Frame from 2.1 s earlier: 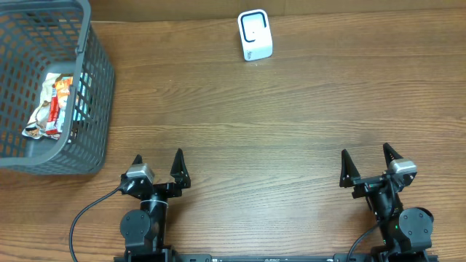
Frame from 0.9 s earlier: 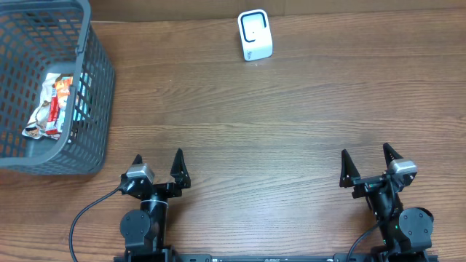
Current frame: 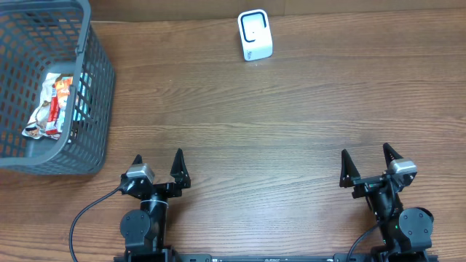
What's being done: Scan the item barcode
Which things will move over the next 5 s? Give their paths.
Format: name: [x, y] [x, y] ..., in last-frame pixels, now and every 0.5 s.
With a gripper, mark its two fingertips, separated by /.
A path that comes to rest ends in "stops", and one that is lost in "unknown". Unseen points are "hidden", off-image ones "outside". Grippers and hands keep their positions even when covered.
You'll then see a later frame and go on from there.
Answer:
robot's left gripper: [144, 155]/[178, 151] [144, 155]/[178, 151] [144, 155]/[178, 151] [144, 159]/[179, 154] [130, 161]/[170, 157] [132, 142]/[175, 141] [134, 128]/[176, 125] [97, 74]/[144, 63] [17, 87]/[59, 59] [20, 97]/[55, 74] [57, 107]/[87, 93]

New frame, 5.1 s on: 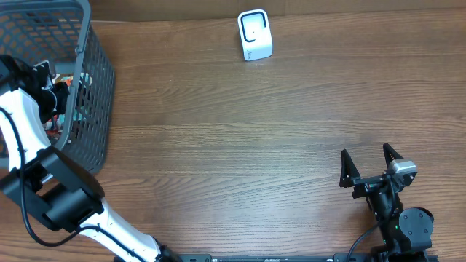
orange tissue pack: [64, 92] [65, 91] [52, 75] [63, 56] [143, 44] [191, 36] hidden hidden hidden hidden hidden
teal packet: [74, 100] [74, 100] [61, 84] [74, 62] [151, 51] [221, 64] [281, 112] [307, 133] [310, 136] stops
robot's left gripper: [62, 109]/[92, 96] [79, 111]/[97, 104] [73, 104]/[89, 97] [31, 69]/[51, 60] [104, 51]/[128, 46] [241, 92]/[261, 95] [289, 136]/[307, 142] [296, 147]/[314, 151] [294, 148]/[317, 154] [293, 137]/[330, 146] [237, 74]/[276, 80]

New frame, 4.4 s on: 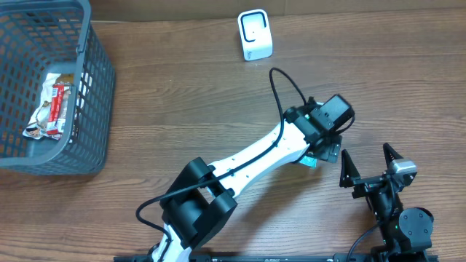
beige snack pouch: [52, 106] [52, 106] [52, 106] [52, 106] [52, 106] [53, 106] [55, 106] [44, 92] [26, 67] [58, 52] [127, 51]
red stick sachet: [55, 109] [55, 109] [55, 109] [55, 109] [55, 109] [55, 109] [58, 108] [47, 94] [27, 70] [58, 54] [124, 53]
robot's left gripper: [291, 142]/[327, 151] [266, 99]/[304, 107] [53, 38]/[99, 20] outside/[30, 74] [29, 112]/[65, 101] [50, 115]/[83, 108] [61, 113]/[84, 109] [69, 112]/[77, 110] [34, 77]/[37, 76] [21, 46]/[23, 45] [143, 56]/[144, 56]

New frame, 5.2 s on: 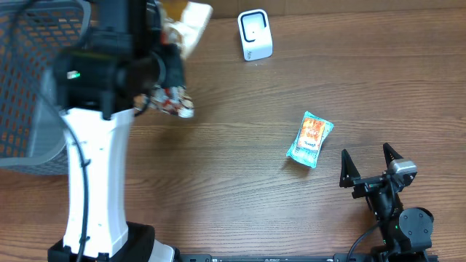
beige snack pouch: [169, 58] [215, 101] [233, 127] [235, 133] [234, 134] stops
red stick sachet: [165, 62] [212, 105] [233, 129] [236, 134] stops
robot's left gripper: [176, 70]/[178, 70] [226, 110]/[227, 109] [235, 134]/[235, 134] [236, 136]/[237, 136] [236, 138]/[242, 136] [228, 143]/[249, 141] [210, 119]/[236, 117] [131, 107]/[167, 97] [106, 117]/[140, 101] stops

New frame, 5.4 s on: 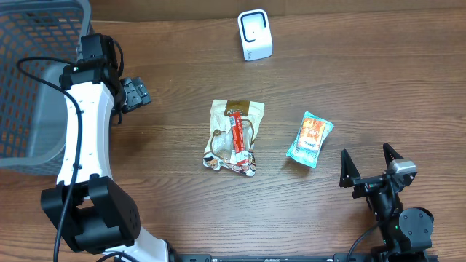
robot's right gripper: [346, 152]/[384, 146] [346, 152]/[384, 146] [339, 157]/[373, 150] [371, 158]/[414, 149] [362, 146]/[383, 141] [334, 138]/[352, 140] [324, 133]/[340, 136] [315, 136]/[331, 137] [315, 134]/[329, 135] [310, 135]/[321, 136] [316, 124]/[329, 126]

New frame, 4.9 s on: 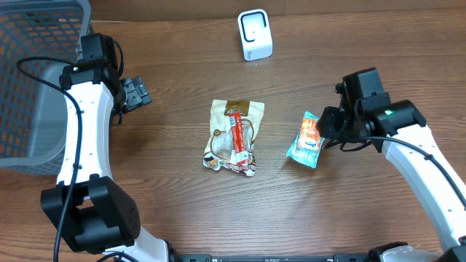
orange tissue pack: [311, 134] [311, 134] hidden hidden hidden [312, 133] [298, 131] [267, 125] [257, 118] [257, 124] [254, 133]
robot's right gripper: [318, 128]/[330, 130] [293, 129]/[307, 129] [295, 132]/[308, 131] [294, 126]/[310, 126] [297, 134]/[311, 134] [301, 136]/[311, 135] [307, 135]/[307, 135] [268, 117]/[268, 117] [257, 114]/[257, 114] [260, 132]/[260, 132] [258, 132]/[258, 132]

